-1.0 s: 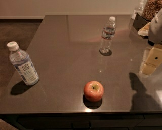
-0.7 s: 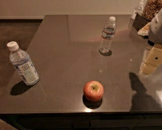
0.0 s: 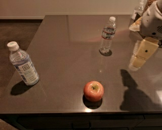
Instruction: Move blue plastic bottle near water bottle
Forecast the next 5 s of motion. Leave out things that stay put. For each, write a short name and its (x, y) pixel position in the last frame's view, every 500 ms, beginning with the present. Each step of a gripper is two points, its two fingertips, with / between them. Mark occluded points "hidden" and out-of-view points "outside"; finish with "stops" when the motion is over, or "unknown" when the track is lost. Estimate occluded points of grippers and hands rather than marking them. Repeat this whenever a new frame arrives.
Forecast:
blue-labeled plastic bottle: (24, 65) (24, 65) (24, 65) (24, 65) (24, 65) (24, 65) (24, 65) (24, 65) (24, 65) (24, 64) (27, 60)
robot gripper: (133, 69)/(130, 28) (111, 60)/(111, 22) (90, 57)/(93, 20) (71, 61)/(76, 22) (55, 65)/(62, 26) (40, 70)/(50, 31) (31, 74)/(42, 36) (23, 78)/(36, 41) (16, 81)/(30, 45) (17, 72)/(26, 53) (19, 65)/(28, 51)

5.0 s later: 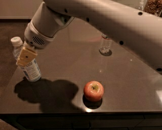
blue-labeled plastic bottle: (27, 60) (39, 48) (54, 39) (69, 35) (77, 32) (80, 30) (80, 31) (82, 34) (84, 36) (85, 36) (86, 36)
robot gripper: (19, 65)/(28, 51) (33, 52)/(40, 39) (48, 43)/(54, 30) (65, 38)/(69, 26) (73, 34)/(77, 23) (76, 32)/(80, 22) (76, 34)/(80, 23) (78, 35)/(81, 25) (80, 37)/(83, 27) (82, 38)/(85, 28) (83, 38)/(86, 28)

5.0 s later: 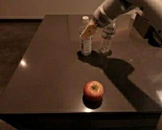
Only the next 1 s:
robot gripper: (83, 38)/(86, 28) (83, 39)/(87, 27) (80, 42)/(88, 22)

